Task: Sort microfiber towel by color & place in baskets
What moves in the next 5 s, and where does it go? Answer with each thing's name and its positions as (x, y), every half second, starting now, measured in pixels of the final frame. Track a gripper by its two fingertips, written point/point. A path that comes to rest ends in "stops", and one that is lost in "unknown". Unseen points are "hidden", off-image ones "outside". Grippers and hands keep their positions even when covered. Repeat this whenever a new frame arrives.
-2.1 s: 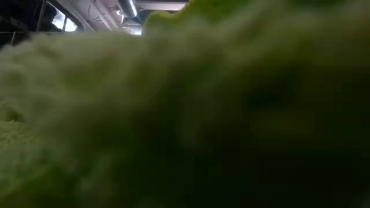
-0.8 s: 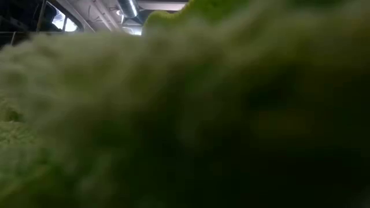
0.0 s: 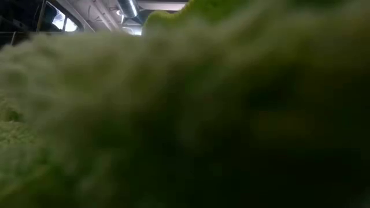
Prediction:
fluffy lime green towel: (202, 110) (202, 110) (202, 109) (202, 109) (202, 109) (202, 109) (202, 109) (201, 110) (199, 113) (197, 116) (197, 116)
robot's right gripper: (299, 11)/(288, 25) outside outside outside (319, 21)/(273, 48) (323, 67)/(276, 82) (303, 75)/(290, 79) (290, 39)/(289, 40) outside outside outside

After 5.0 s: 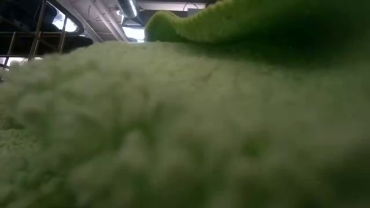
robot's left gripper: (91, 41)/(90, 40) (91, 41)/(90, 40) (91, 41)/(90, 40) (93, 37)/(92, 36) (95, 40)/(95, 39) (98, 37)/(95, 33) (101, 54)/(98, 50) (101, 83)/(99, 80) (98, 96)/(97, 96) (96, 99)/(96, 99) (113, 66)/(113, 66)
robot's right gripper: outside outside outside outside outside outside outside outside outside outside (353, 14)/(334, 37)

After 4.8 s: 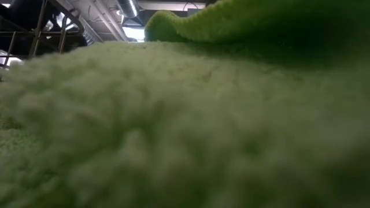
yellow-orange towel: hidden hidden hidden (135, 22) (161, 16) (179, 12) (185, 7) hidden hidden hidden hidden
robot's left gripper: (105, 86)/(105, 86) (118, 41)/(118, 41) (120, 6)/(120, 6) outside outside outside outside outside outside stops
robot's right gripper: outside/(369, 52) outside outside outside outside outside outside outside outside (355, 11)/(355, 11) outside

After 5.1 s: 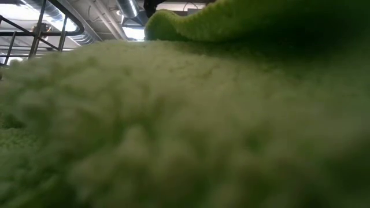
fluffy lime green towel: (197, 116) (197, 116) (197, 116) (197, 116) (197, 116) (197, 116) (197, 116) (197, 116) (196, 120) (200, 123) (176, 96)
robot's left gripper: outside outside outside outside outside outside outside (191, 27)/outside (149, 110)/(116, 70) (152, 87)/(139, 67) outside

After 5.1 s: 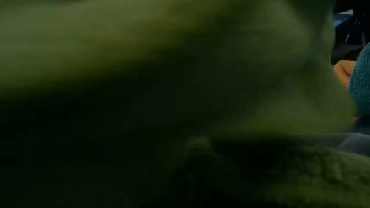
fluffy lime green towel: (168, 87) (145, 49) (101, 5) hidden hidden hidden hidden hidden hidden hidden hidden
robot's right gripper: outside outside outside outside outside outside/(364, 35) outside outside outside/(242, 8) (246, 39)/(234, 44) (280, 27)/(262, 38)

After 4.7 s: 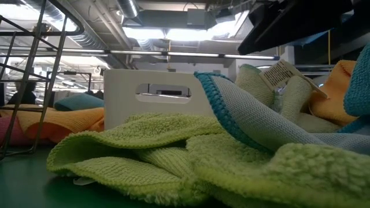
pale green towel with tag: (281, 104) (281, 104) (281, 105) (283, 105) (283, 101) (288, 87) (301, 57) (303, 53) (305, 48) (307, 44) (308, 39)
orange towel: (339, 95) (339, 95) (339, 95) (339, 96) (340, 95) (345, 87) (356, 66) (359, 60) (363, 53) (364, 49) (363, 47)
gray-blue towel with teal trim: (279, 128) (279, 128) (279, 128) (279, 128) (279, 128) (279, 127) (279, 125) (278, 123) (278, 121) stops
robot's right gripper: (255, 37)/(240, 43) (309, 8)/(284, 25) (302, 63)/(279, 65) (308, 67)/(283, 69) (308, 70)/(307, 70) (296, 18)/(296, 18) outside outside outside outside outside

